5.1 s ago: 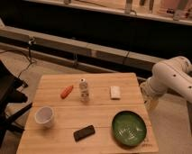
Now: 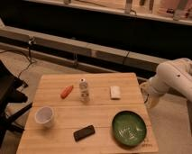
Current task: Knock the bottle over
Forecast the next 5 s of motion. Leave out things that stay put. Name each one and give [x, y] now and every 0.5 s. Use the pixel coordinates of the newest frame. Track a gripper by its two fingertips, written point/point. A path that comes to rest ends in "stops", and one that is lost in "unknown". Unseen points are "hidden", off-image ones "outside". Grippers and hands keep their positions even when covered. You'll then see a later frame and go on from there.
robot's right gripper: [148, 107]/[142, 91] [138, 98]/[136, 94] [128, 94]/[127, 92] [117, 92]/[116, 91] [118, 92]/[118, 91] [113, 92]/[112, 91] [113, 93]/[113, 91] [110, 93]/[110, 92] [107, 93]/[107, 92] [108, 93]/[108, 92] [103, 93]/[102, 92]

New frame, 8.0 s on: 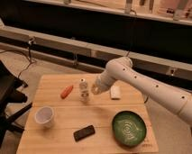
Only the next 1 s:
robot's right gripper: [94, 94]/[94, 93] [93, 92]/[93, 91] [94, 90]/[93, 89]

